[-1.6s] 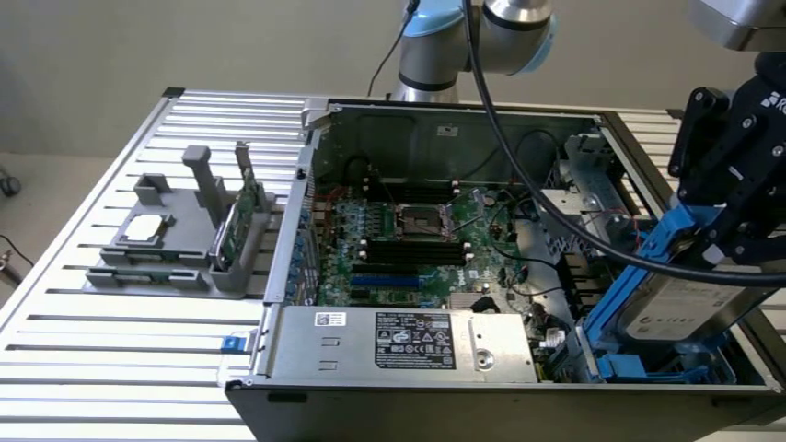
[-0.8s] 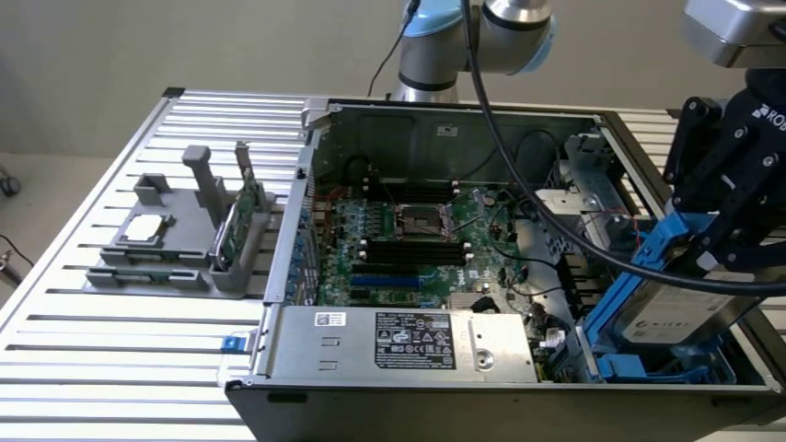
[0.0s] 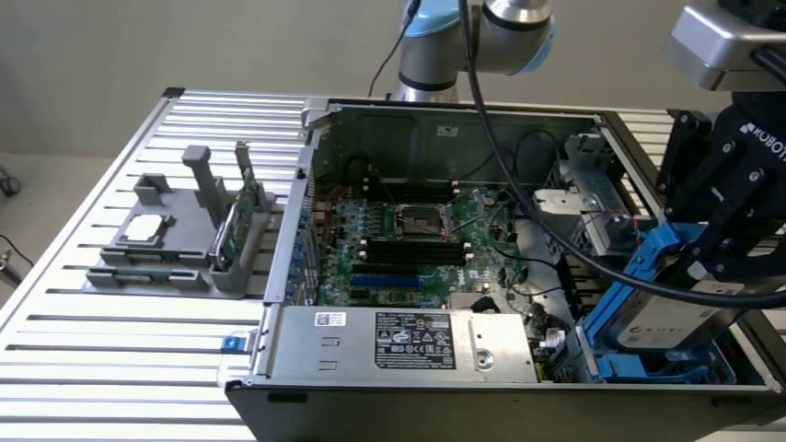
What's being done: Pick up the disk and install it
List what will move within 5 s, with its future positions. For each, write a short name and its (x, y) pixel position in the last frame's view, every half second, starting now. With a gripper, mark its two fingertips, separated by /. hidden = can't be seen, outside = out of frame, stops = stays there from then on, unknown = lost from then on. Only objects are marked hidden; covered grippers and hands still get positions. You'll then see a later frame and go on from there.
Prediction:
hard disk in blue caddy: (675, 297) (671, 303) (666, 309) (661, 314) (656, 319) (650, 325) (644, 332) (639, 338) (631, 348) (624, 359) (618, 367)
gripper: (660, 269)/(675, 296) (655, 275)/(669, 301) (649, 281)/(663, 307) (644, 286)/(657, 312) (638, 292)/(651, 318) (633, 298)/(645, 323) (627, 304)/(640, 329) (622, 309)/(634, 334) (618, 313)/(630, 338) (616, 317)/(627, 341) (613, 314)/(628, 347)

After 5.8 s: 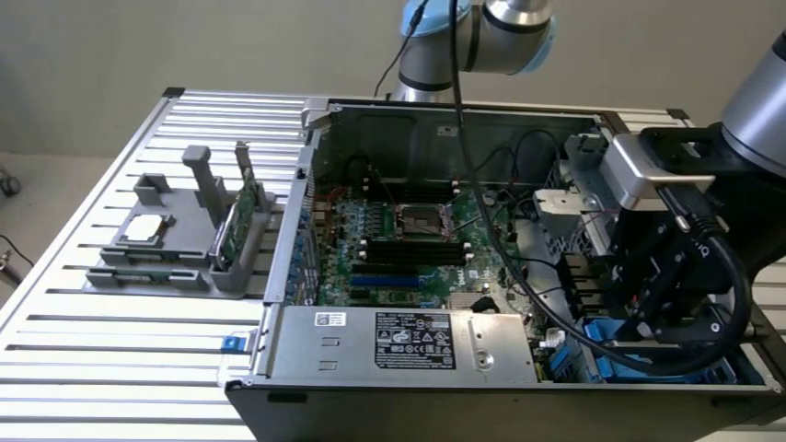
gripper: (616, 311)/(631, 345) (621, 309)/(637, 343) (627, 317)/(636, 334) (636, 325)/(636, 326) (642, 328)/(642, 329) (647, 331)/(648, 332) (651, 335)/(652, 335) (649, 338)/(650, 339) (647, 342)/(647, 342) (646, 342)/(647, 343) (653, 336)/(654, 337)

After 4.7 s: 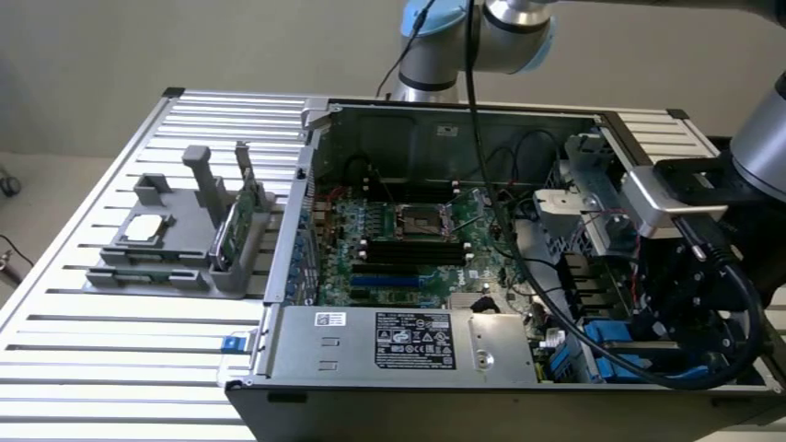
gripper: (648, 341)/(648, 342) (656, 334)/(657, 334) (661, 330)/(661, 331) (661, 324)/(666, 333) (658, 313)/(674, 342) (660, 310)/(677, 340) (666, 308)/(681, 333) (674, 306)/(685, 325) stops

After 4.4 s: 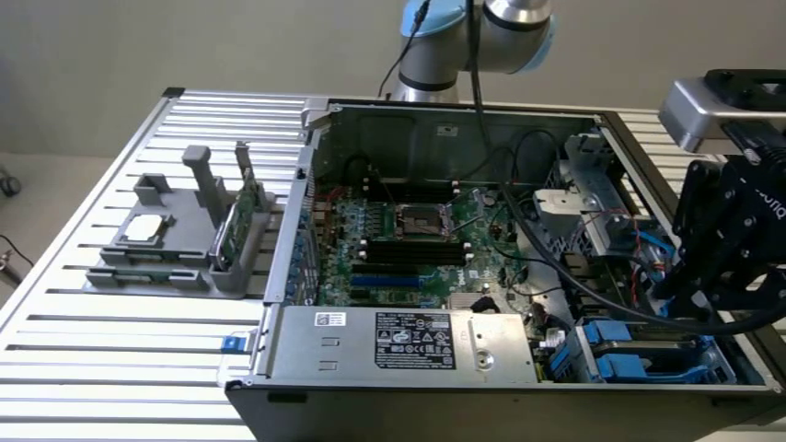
gripper: (677, 302)/(686, 322) (679, 302)/(685, 321) (679, 301)/(684, 320) (679, 301)/(682, 319) (679, 301)/(680, 319) (679, 301)/(678, 318) (679, 301)/(676, 317) (679, 302)/(674, 316) (680, 302)/(672, 315) stops

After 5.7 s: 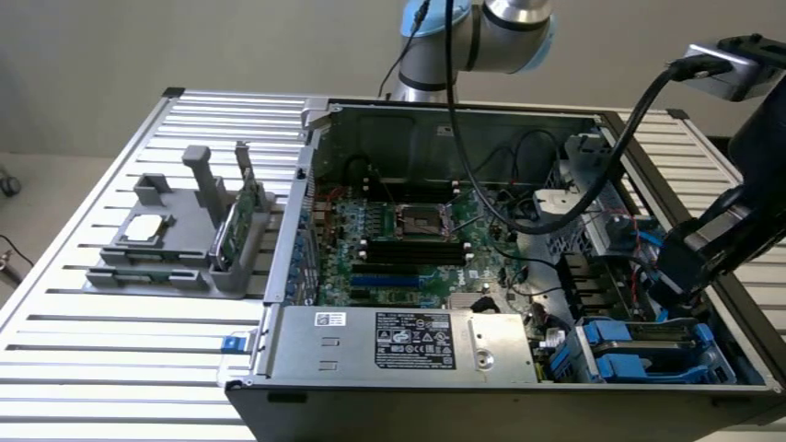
gripper: (680, 302)/(666, 310) (680, 302)/(664, 308) (680, 302)/(663, 307) (680, 302)/(662, 305) (683, 300)/(664, 302) (693, 293)/(673, 295) (710, 285)/(689, 287) (729, 285)/(708, 286) (746, 286)/(725, 287) (756, 287)/(735, 288) (753, 290)/(731, 290)

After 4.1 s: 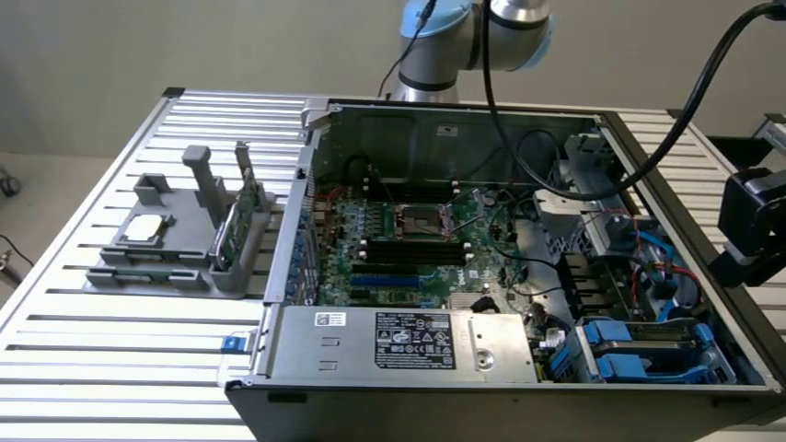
gripper: (749, 286)/(728, 287) (756, 288)/(735, 288) (752, 291)/(730, 291) (747, 295)/(724, 293) (742, 299)/(718, 295) (737, 302)/(713, 297) (732, 306)/(708, 299) (728, 309)/(704, 300) stops

